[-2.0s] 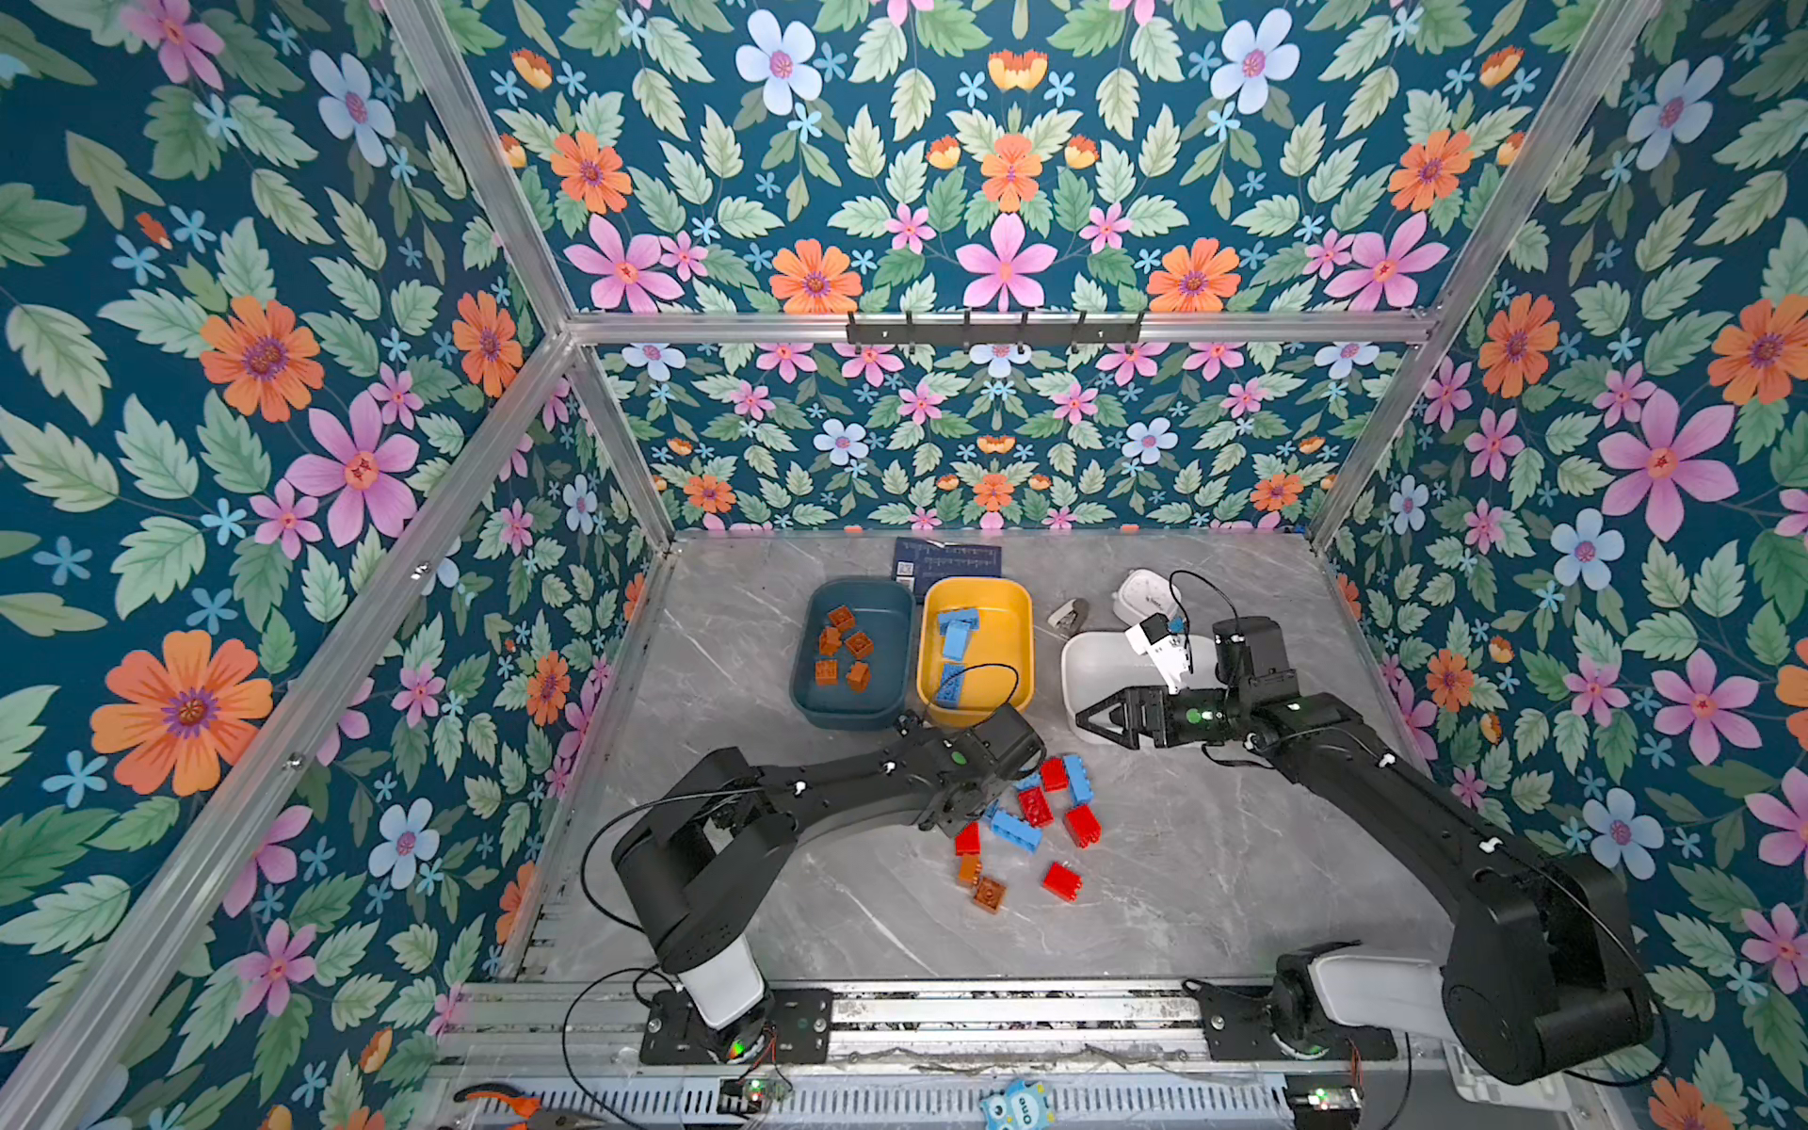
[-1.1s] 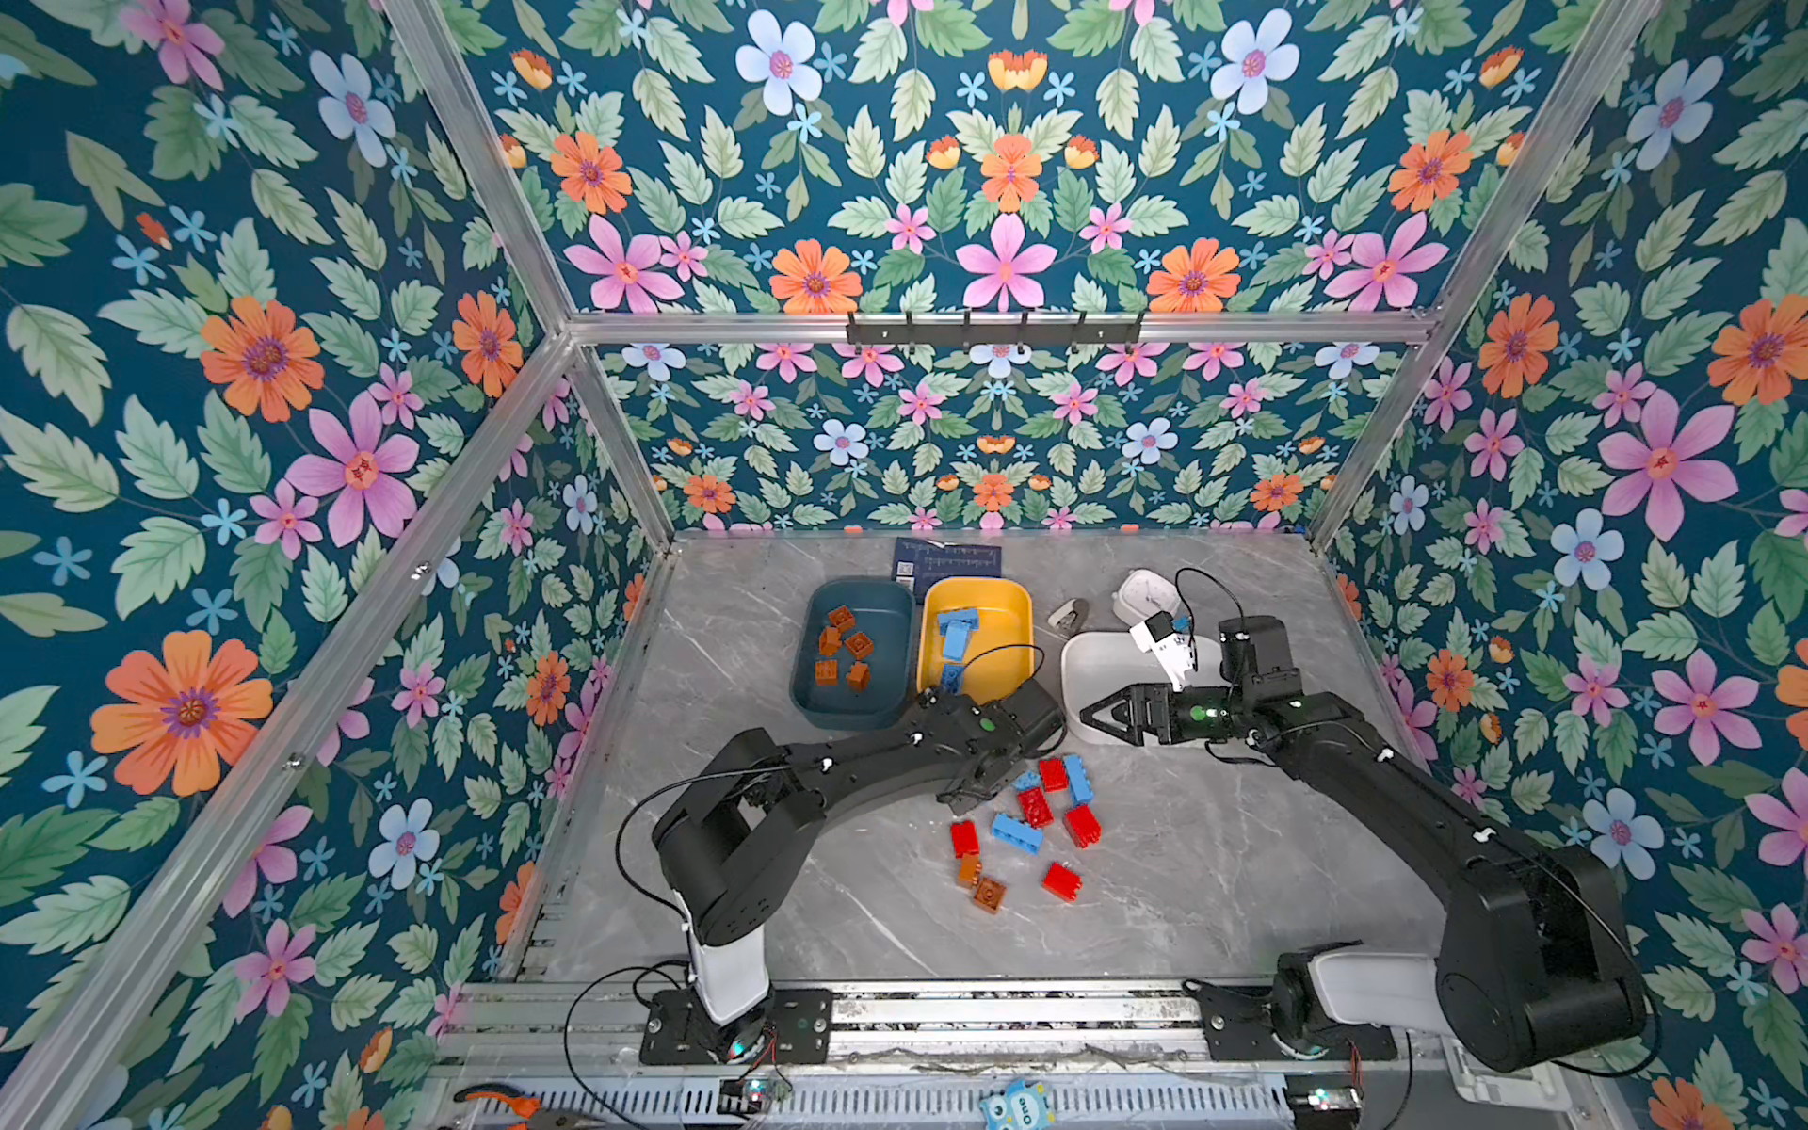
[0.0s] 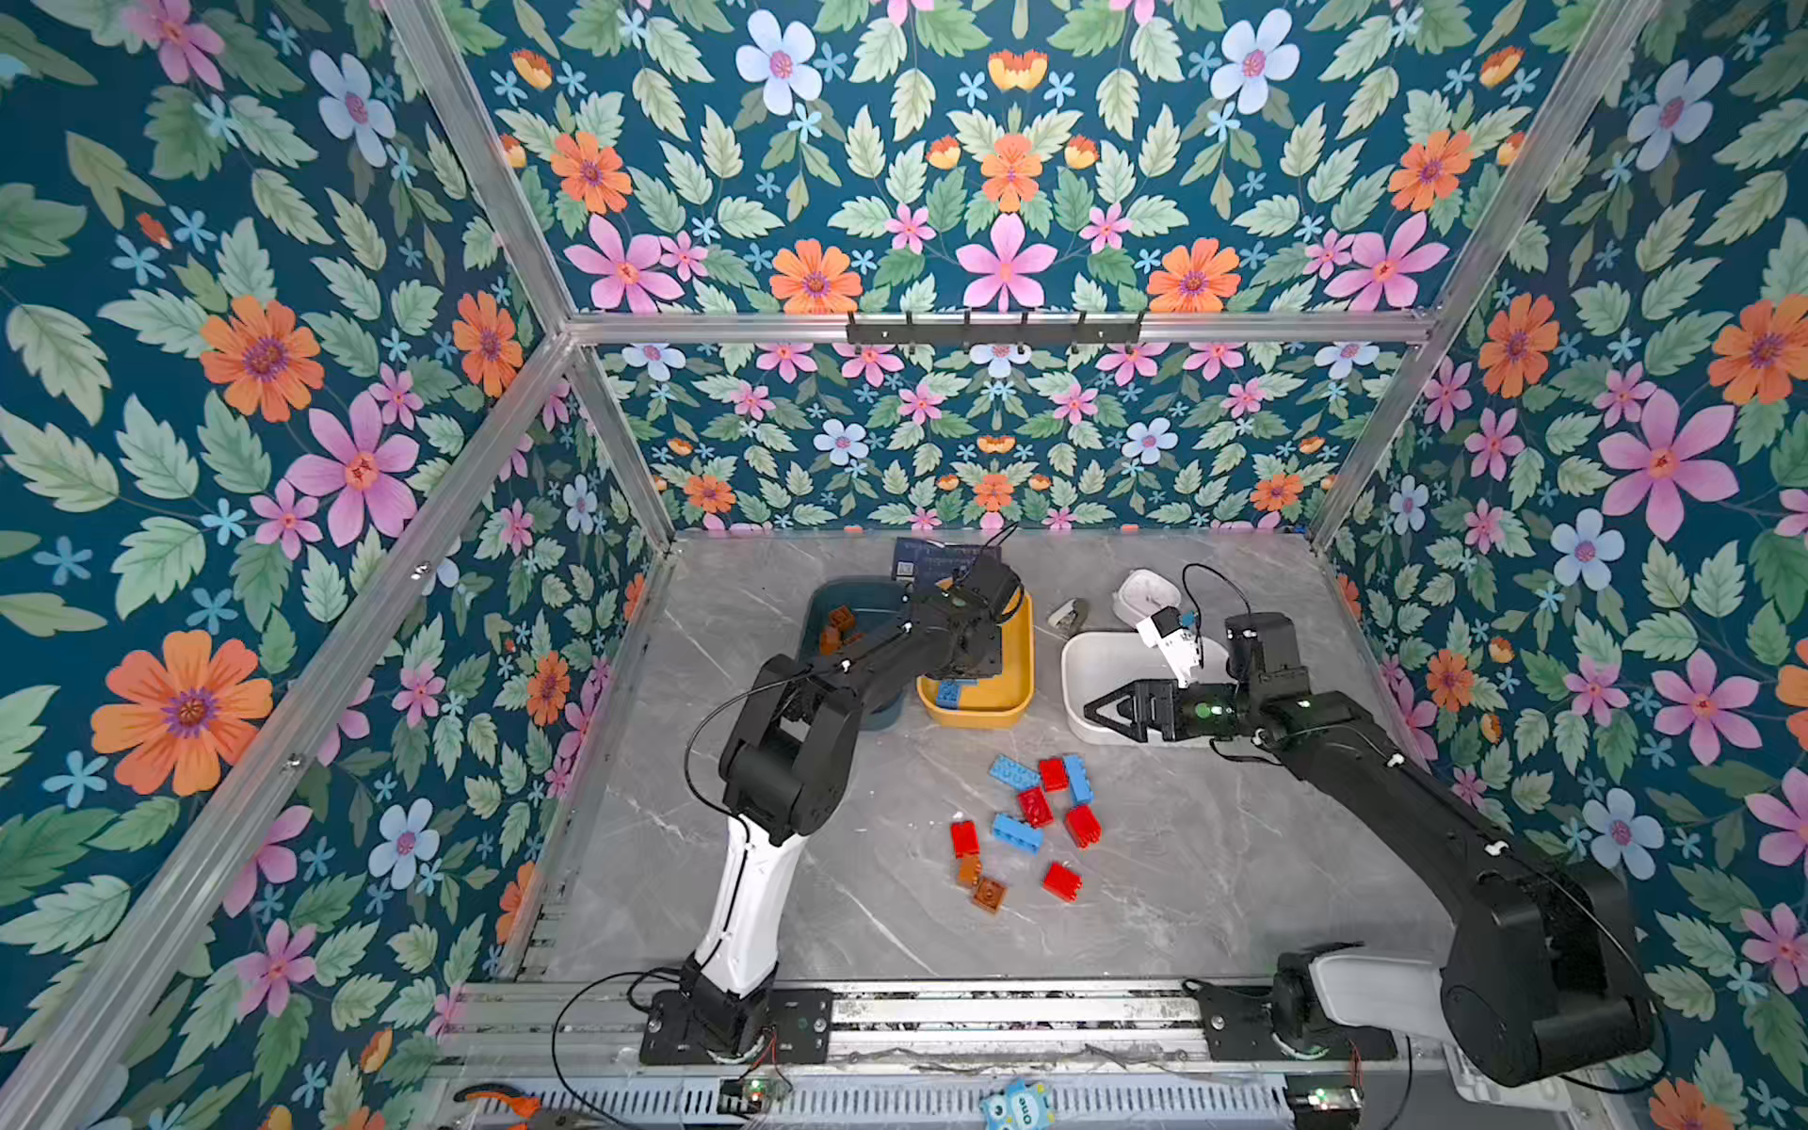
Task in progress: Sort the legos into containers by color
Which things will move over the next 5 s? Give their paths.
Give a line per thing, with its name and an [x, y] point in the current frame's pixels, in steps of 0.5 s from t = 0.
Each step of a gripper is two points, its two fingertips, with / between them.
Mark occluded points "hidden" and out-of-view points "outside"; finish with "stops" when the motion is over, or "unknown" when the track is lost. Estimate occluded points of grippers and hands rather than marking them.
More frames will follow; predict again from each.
red lego brick: [966, 839] [966, 839] [966, 839] hidden hidden hidden hidden hidden [1107, 692] stops
robot's left gripper: [958, 662]/[979, 662] [939, 655]/[990, 655] [948, 760]/[1005, 768] [945, 837]/[992, 835] [949, 846]/[978, 845] [953, 811]/[974, 811] [1045, 667]/[1065, 670] [1088, 652]/[1106, 656] [1066, 653]/[1118, 666] [993, 769]/[1049, 788] [945, 853]/[991, 860]
robot's right gripper: [1086, 710]/[1116, 708] [1087, 710]/[1117, 707] [1087, 712]/[1118, 710] [1090, 725]/[1121, 723] [1094, 729]/[1126, 727] [1105, 723]/[1139, 721] [1153, 682]/[1187, 688] [1167, 679]/[1203, 690] [1168, 676]/[1208, 688] [1138, 690]/[1174, 699] [1119, 707]/[1154, 714]

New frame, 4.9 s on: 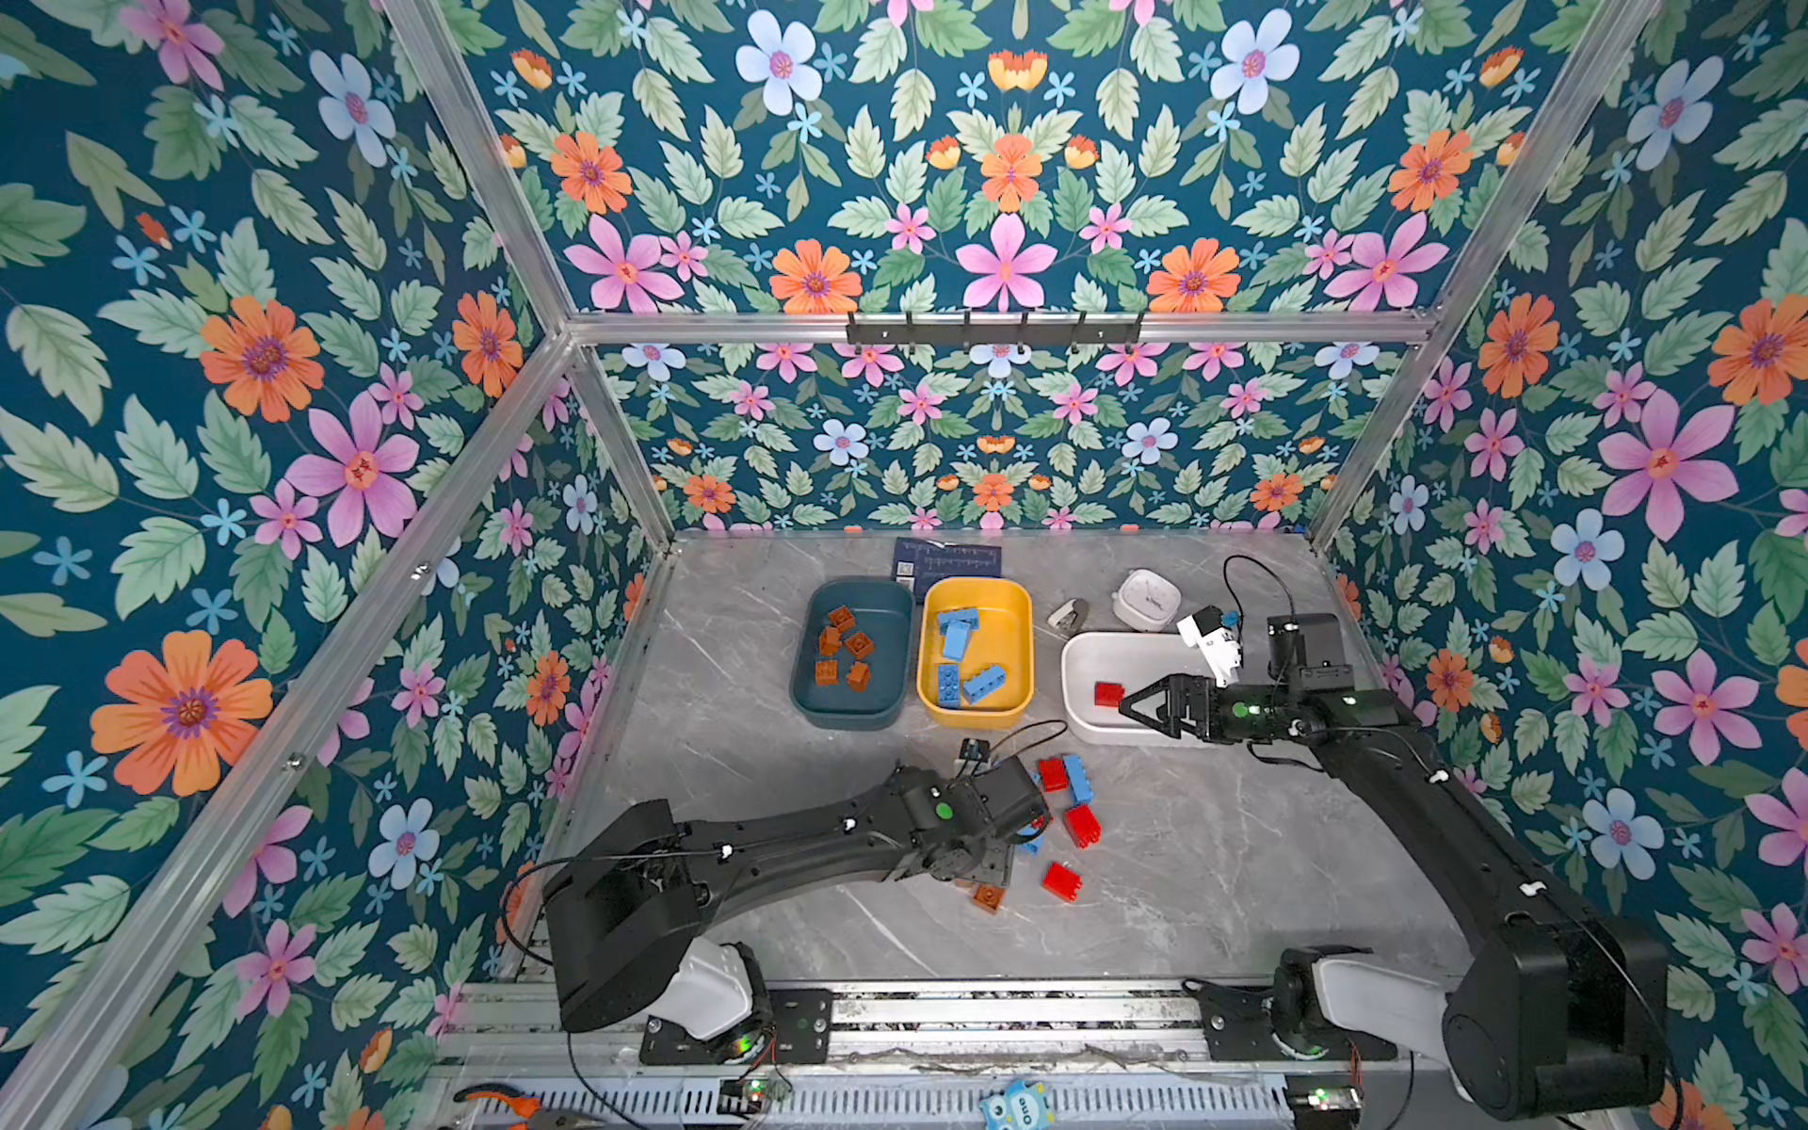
robot's left gripper: [946, 848]/[997, 856] [946, 866]/[977, 871] [955, 863]/[972, 866] [928, 731]/[945, 732] [857, 656]/[872, 658] [827, 674]/[868, 681] [893, 727]/[945, 735] [958, 842]/[1014, 855] [967, 890]/[1007, 903] [974, 846]/[994, 853] [889, 679]/[908, 683]
robot's right gripper: [1121, 705]/[1156, 712] [1118, 716]/[1153, 723] [1118, 717]/[1153, 724] [1117, 708]/[1150, 714] [1114, 705]/[1145, 713] [1112, 706]/[1143, 715] [1112, 702]/[1143, 711] [1113, 722]/[1143, 731] [1114, 741]/[1143, 751] [1114, 731]/[1143, 740] [1111, 715]/[1139, 726]

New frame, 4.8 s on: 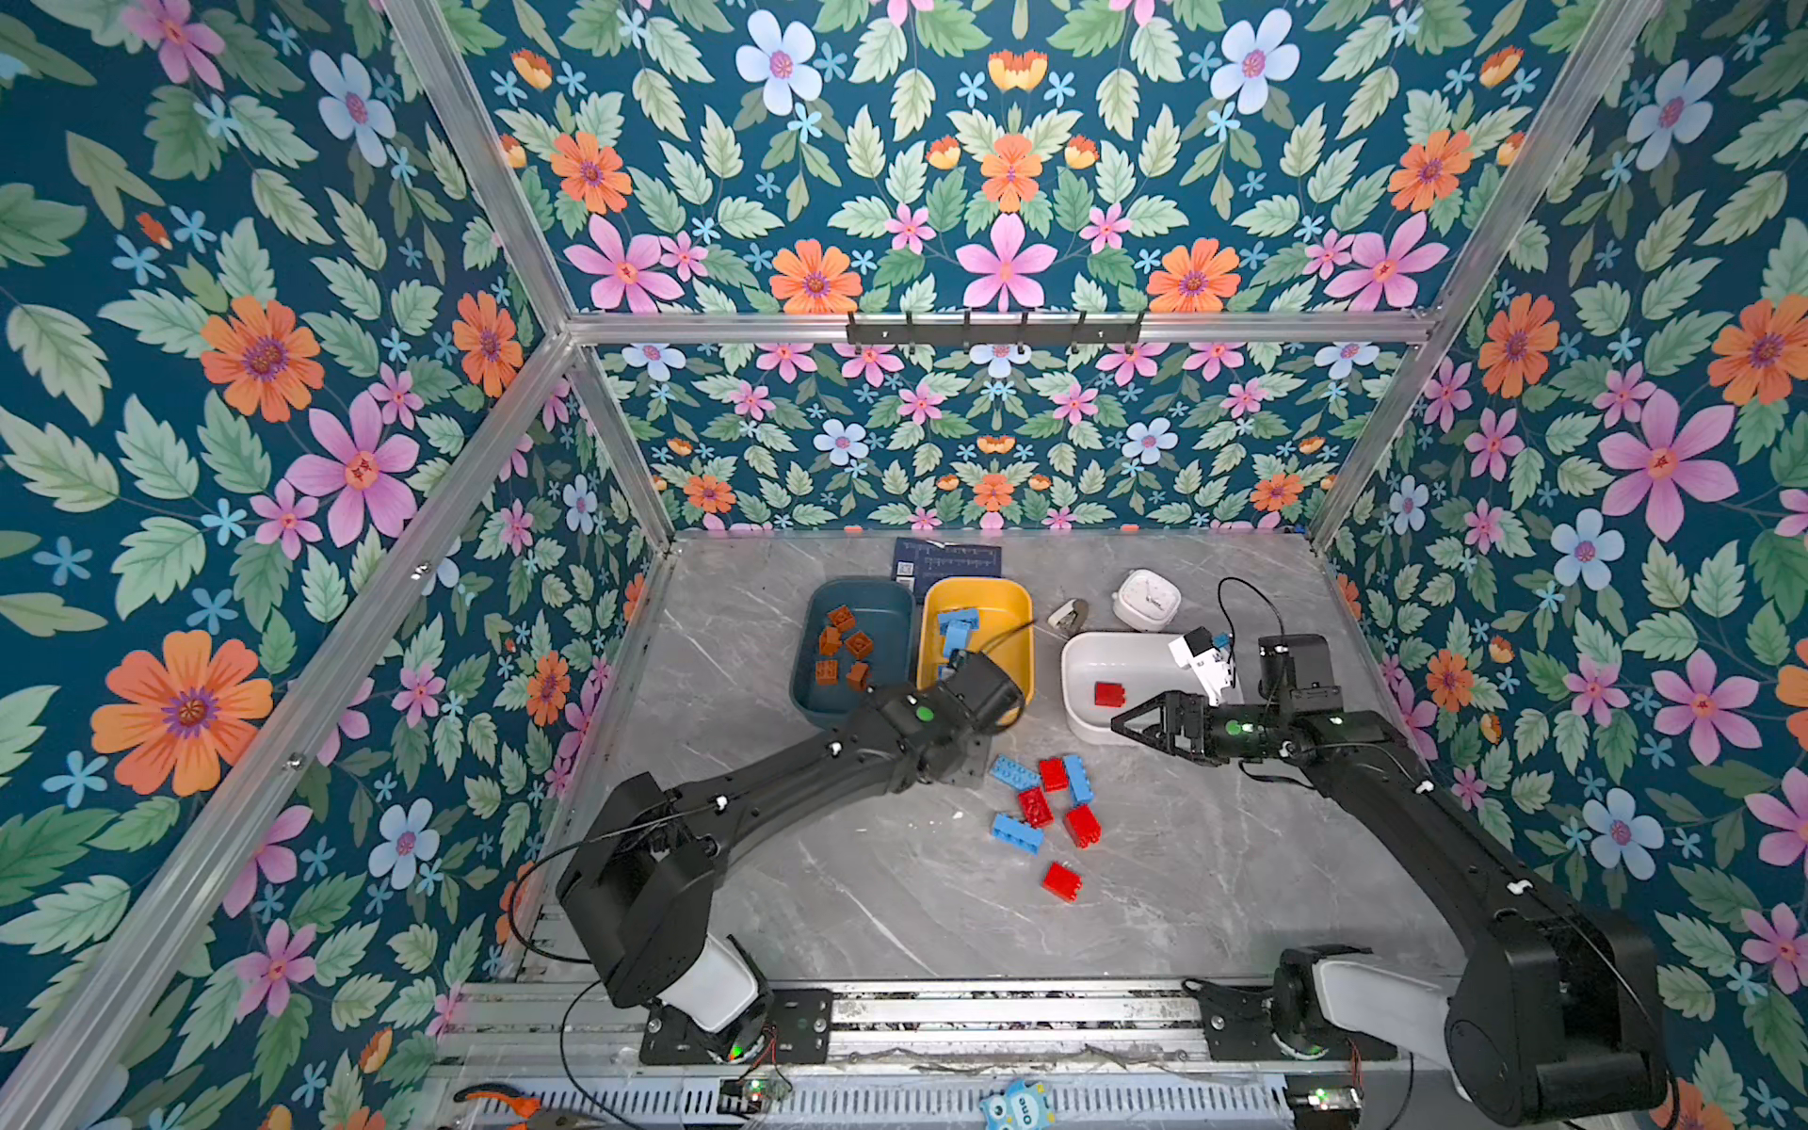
blue lego brick: [1014, 774] [1014, 774] [1014, 774] [1014, 774] [1014, 774] hidden [1000, 783] hidden [975, 799] hidden hidden
robot's left gripper: [938, 753]/[959, 758] [865, 632]/[884, 635] [860, 616]/[882, 618] [860, 620]/[908, 624] [951, 722]/[998, 716] [986, 749]/[1026, 733] [990, 774]/[1021, 758] [993, 786]/[1017, 775] [963, 787]/[981, 782] [965, 760]/[985, 757] [971, 653]/[991, 655]

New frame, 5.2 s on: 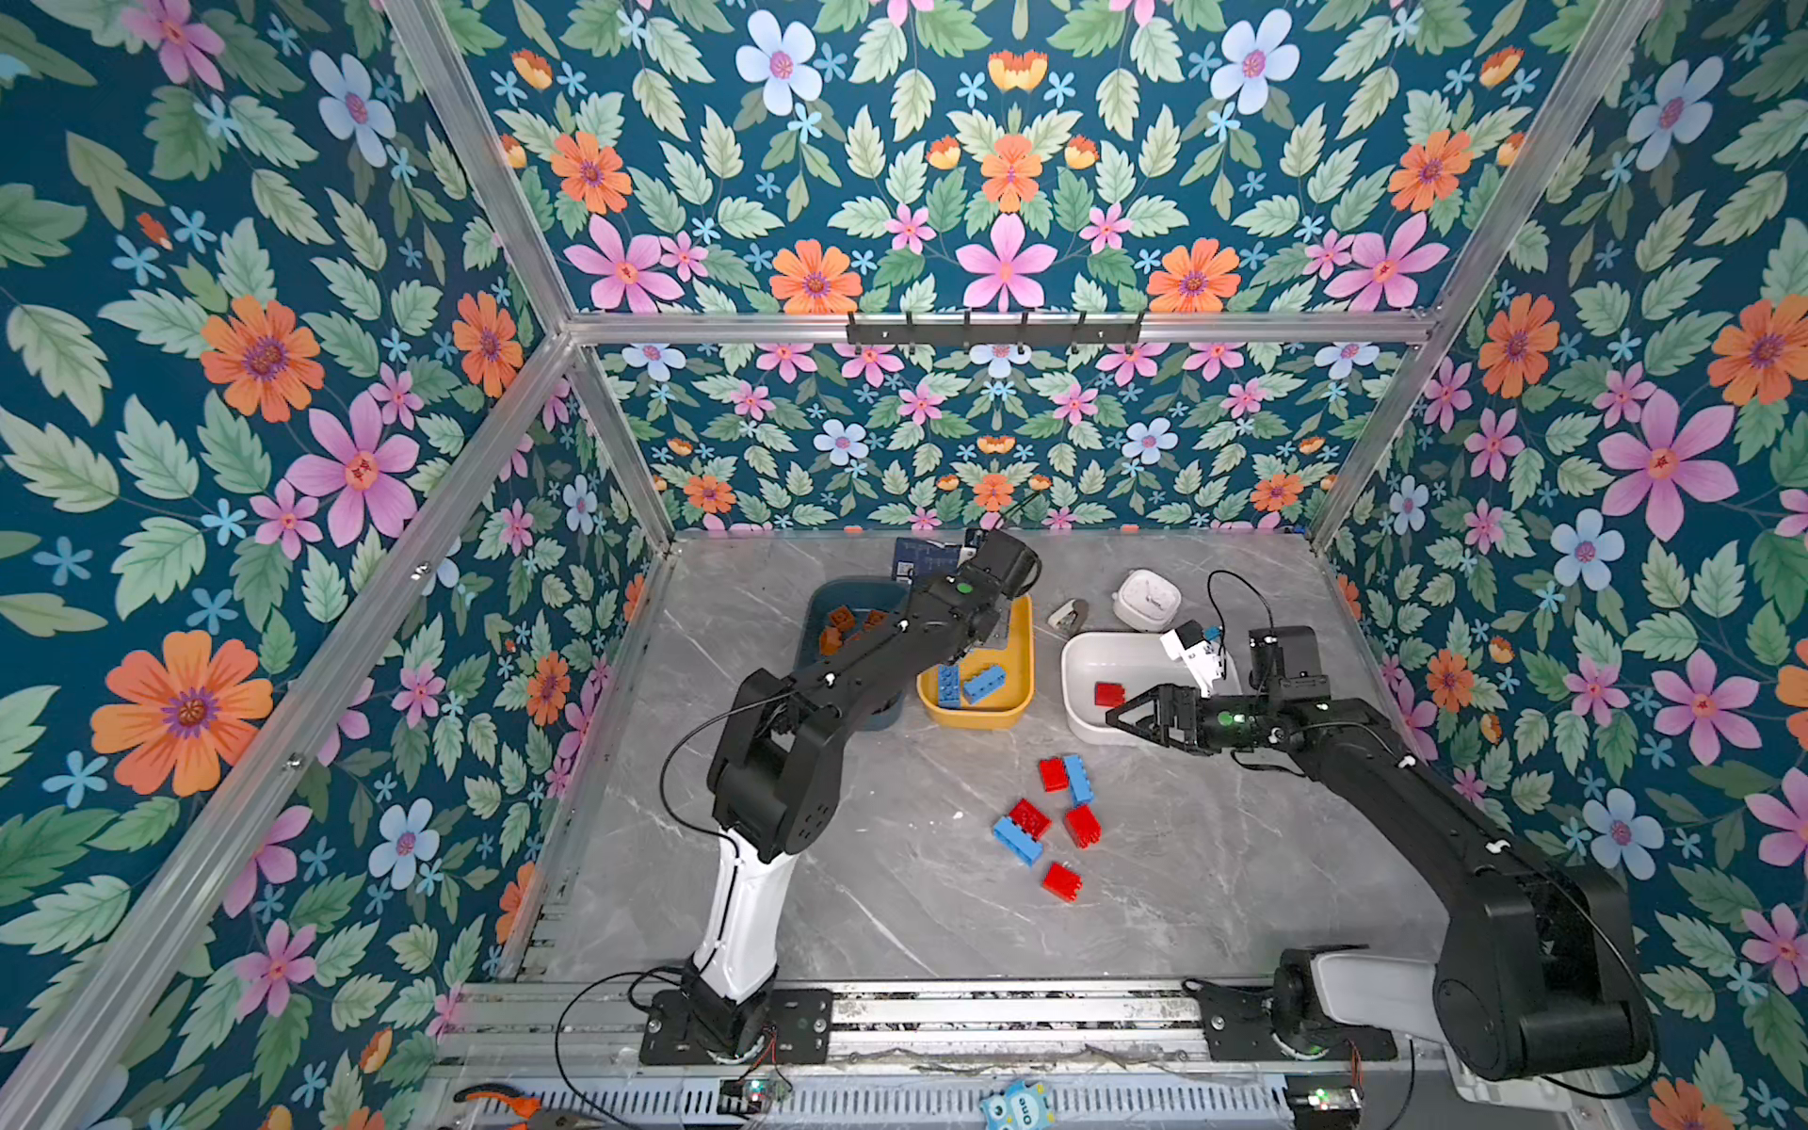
robot's left gripper: [958, 620]/[977, 623] [972, 615]/[997, 619] [971, 634]/[1017, 641] [987, 754]/[1038, 761] [988, 834]/[1035, 826] [991, 843]/[1030, 835] [976, 848]/[1005, 845] [979, 852]/[998, 851] [981, 811]/[996, 810] [970, 650]/[985, 651] [994, 628]/[1007, 629]

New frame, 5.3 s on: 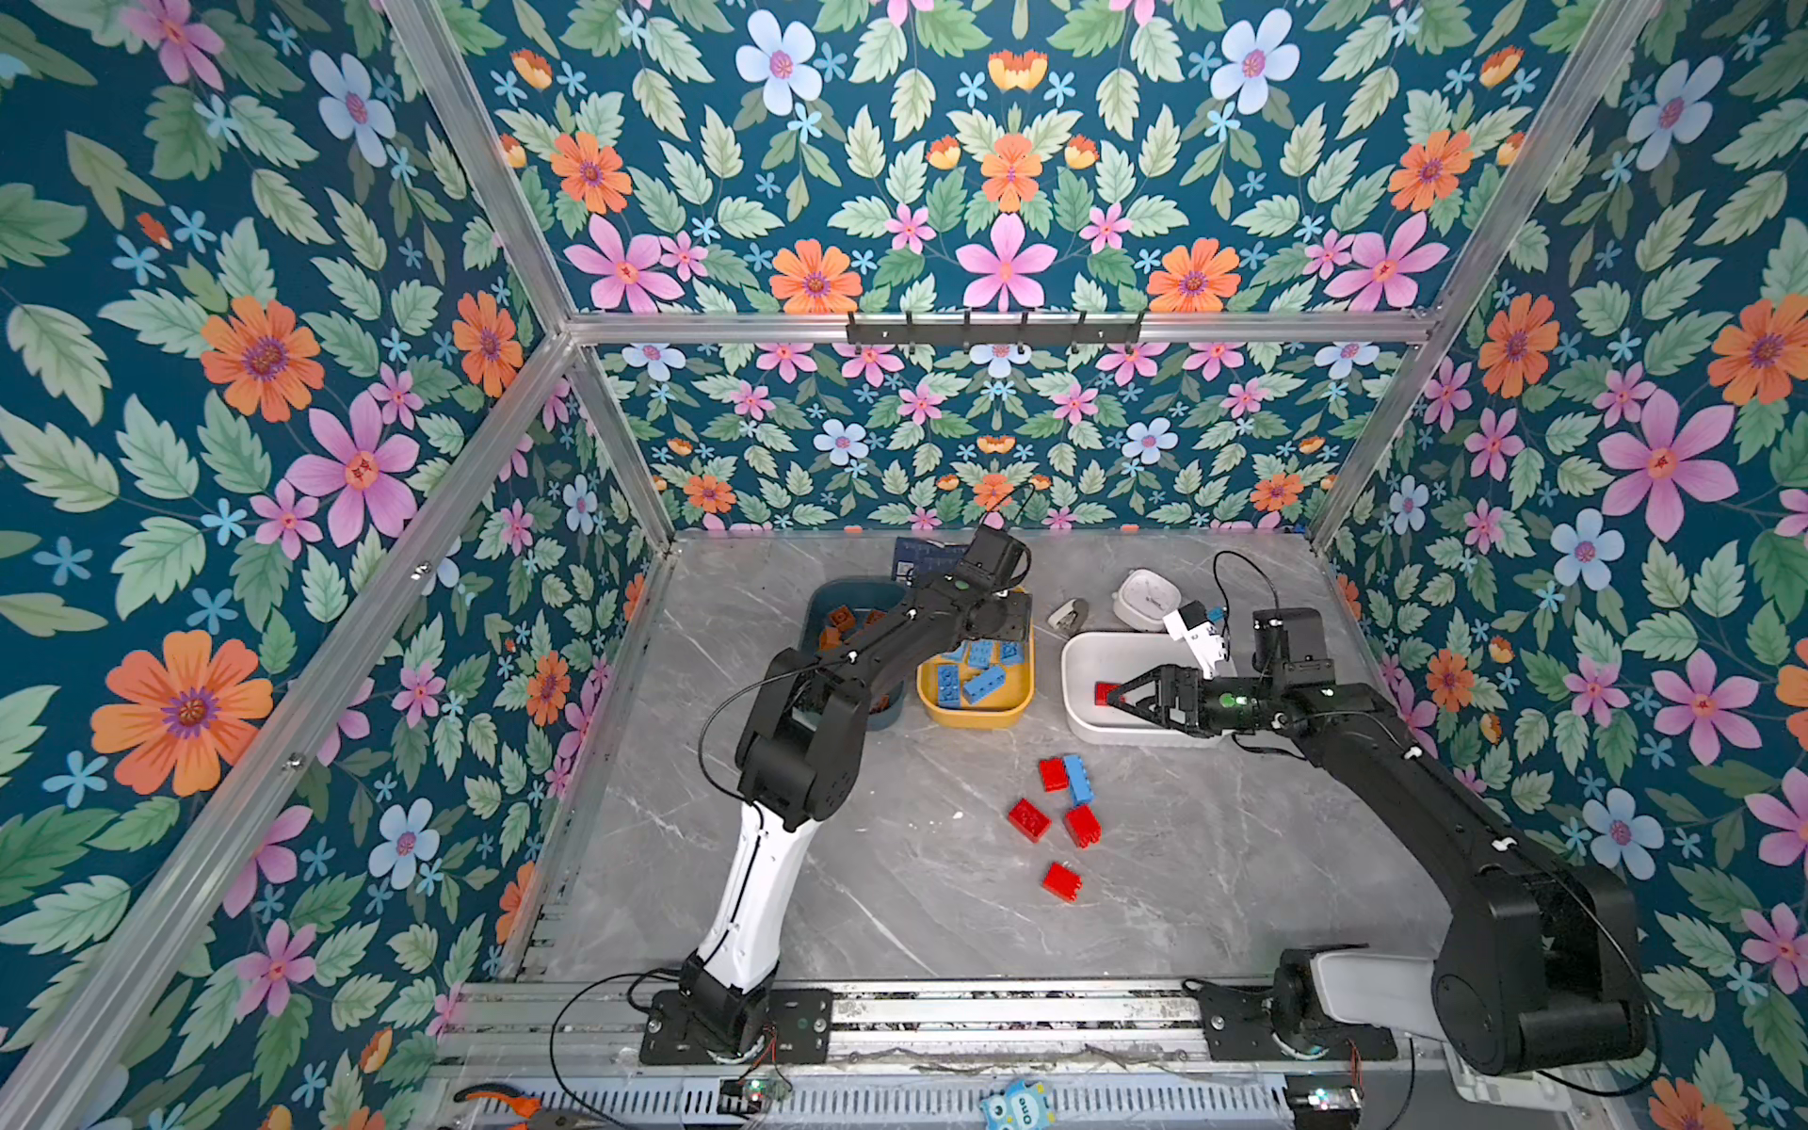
red lego brick: [1028, 819] [1028, 819] [1028, 819] [1030, 823] hidden hidden [1085, 692] [1085, 696] [1085, 698] [1085, 698] hidden
robot's left gripper: [986, 617]/[1026, 620] [1001, 694]/[1051, 698] [998, 794]/[1046, 778] [1008, 820]/[1045, 799] [1009, 820]/[1027, 812] [1024, 700]/[1044, 697] [1078, 654]/[1097, 655] [1053, 640]/[1113, 647] [976, 686]/[1040, 694] [934, 708]/[996, 712] [925, 710]/[987, 713]
robot's right gripper: [1108, 696]/[1135, 706] [1108, 697]/[1136, 707] [1110, 710]/[1138, 720] [1111, 724]/[1139, 734] [1111, 726]/[1140, 734] [1130, 705]/[1162, 714] [1136, 704]/[1168, 714] [1130, 711]/[1163, 720] [1085, 753]/[1129, 752] [1069, 771]/[1104, 767] [1064, 781]/[1084, 777]

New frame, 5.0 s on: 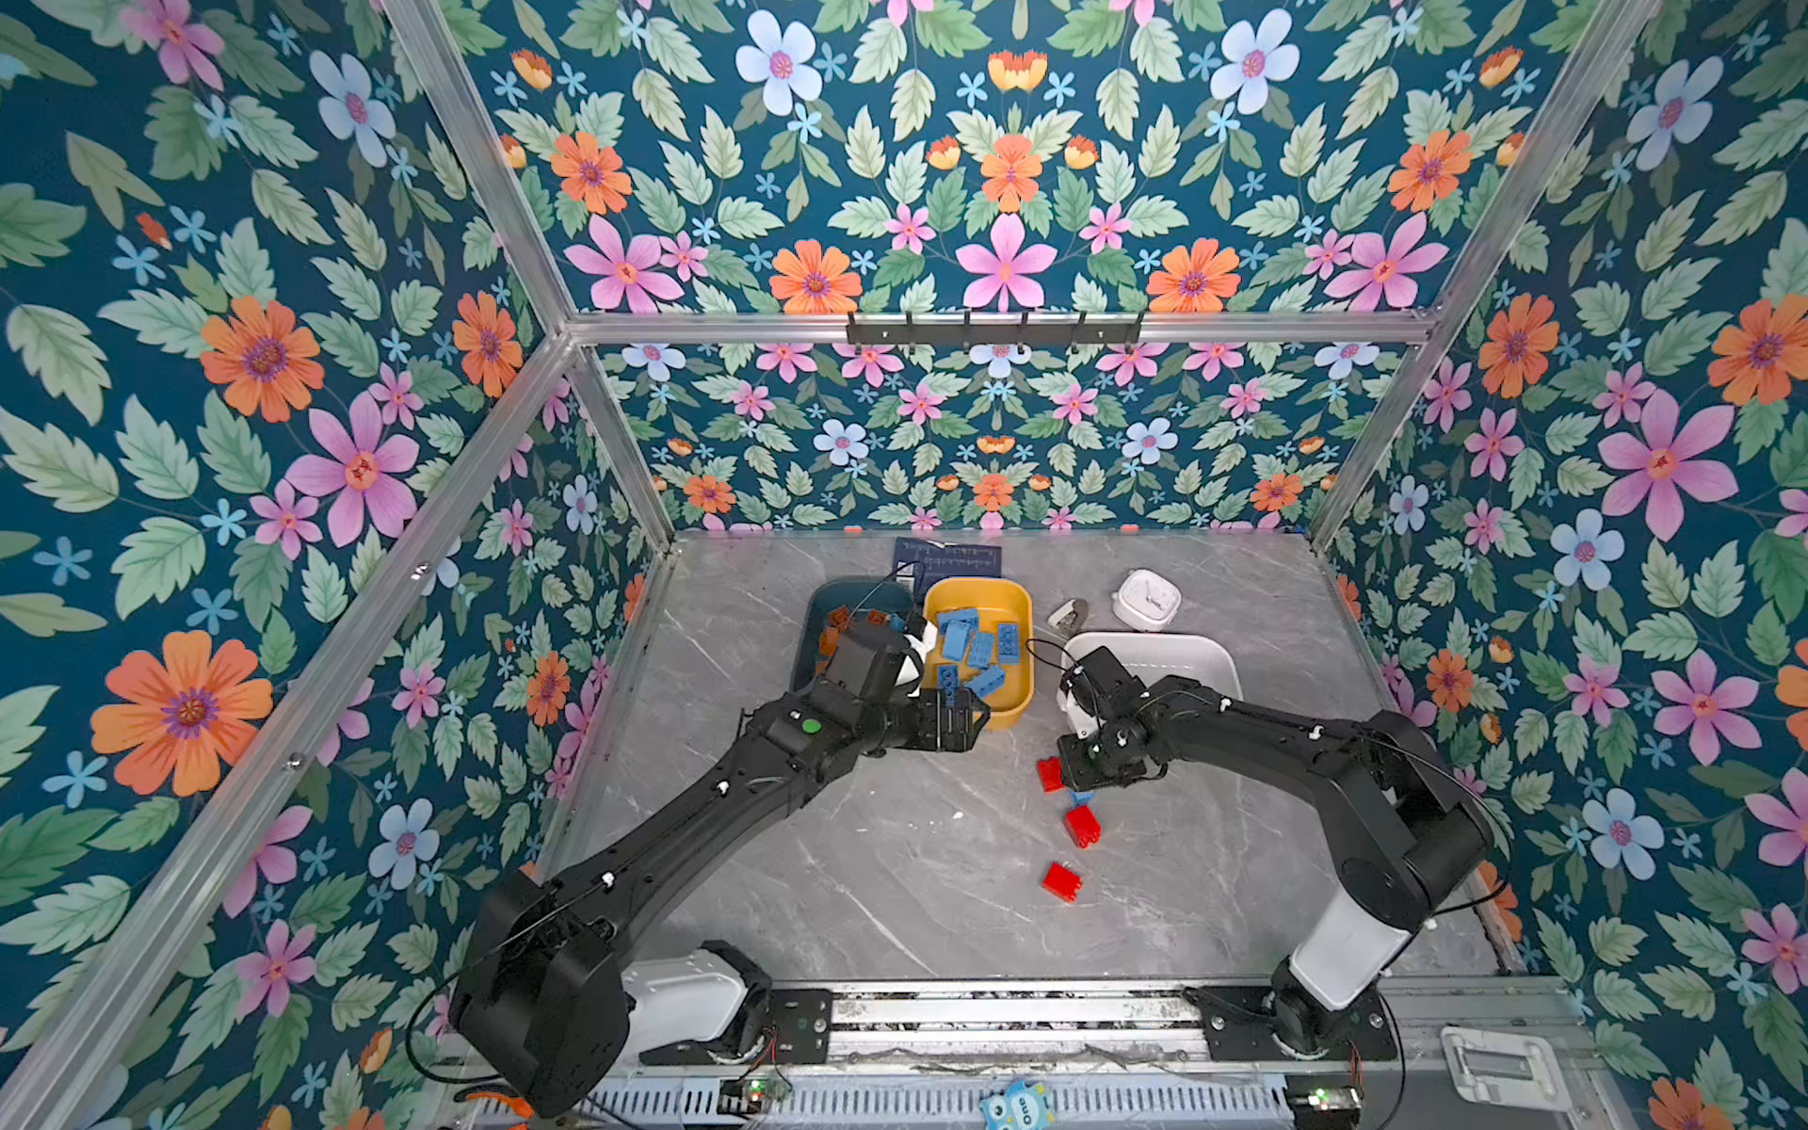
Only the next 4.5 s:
blue lego brick: [1076, 783] [1069, 752] [1006, 684] stops
red lego brick: [1051, 774] [1051, 774] [1051, 774] [1051, 774] [1051, 774] [1051, 774] hidden hidden [1102, 689] hidden
robot's left gripper: [925, 710]/[987, 713] [913, 700]/[976, 702] [887, 689]/[950, 689] [874, 694]/[936, 690] [877, 695]/[937, 691] [878, 695]/[937, 691] [878, 697]/[936, 691] [895, 690]/[949, 682] stops
robot's right gripper: [1065, 780]/[1084, 777] [1061, 744]/[1075, 740] [996, 675]/[1009, 672] [972, 668]/[1003, 661] [1028, 742]/[1070, 730] [1031, 774]/[1069, 762] [1041, 777]/[1061, 769] [1090, 690]/[1110, 686] [1087, 673]/[1128, 666] [1066, 768]/[1111, 754]

